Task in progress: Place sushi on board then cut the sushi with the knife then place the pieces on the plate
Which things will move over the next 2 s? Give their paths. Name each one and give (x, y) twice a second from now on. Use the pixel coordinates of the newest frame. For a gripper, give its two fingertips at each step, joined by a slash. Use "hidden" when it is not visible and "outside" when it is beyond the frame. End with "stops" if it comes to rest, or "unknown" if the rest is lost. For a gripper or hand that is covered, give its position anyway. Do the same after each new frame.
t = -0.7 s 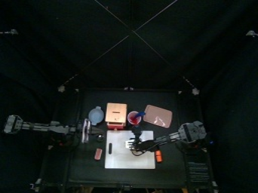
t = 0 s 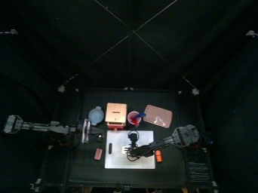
robot's left gripper: (102, 132)/(102, 132) (102, 131)/(102, 131) (102, 130)/(102, 130) (102, 126)/(102, 126) (103, 125)/(103, 125)
robot's right gripper: (125, 150)/(134, 150) (128, 146)/(137, 143) (139, 139)/(144, 131) (141, 129)/(142, 120) (136, 130)/(137, 121)

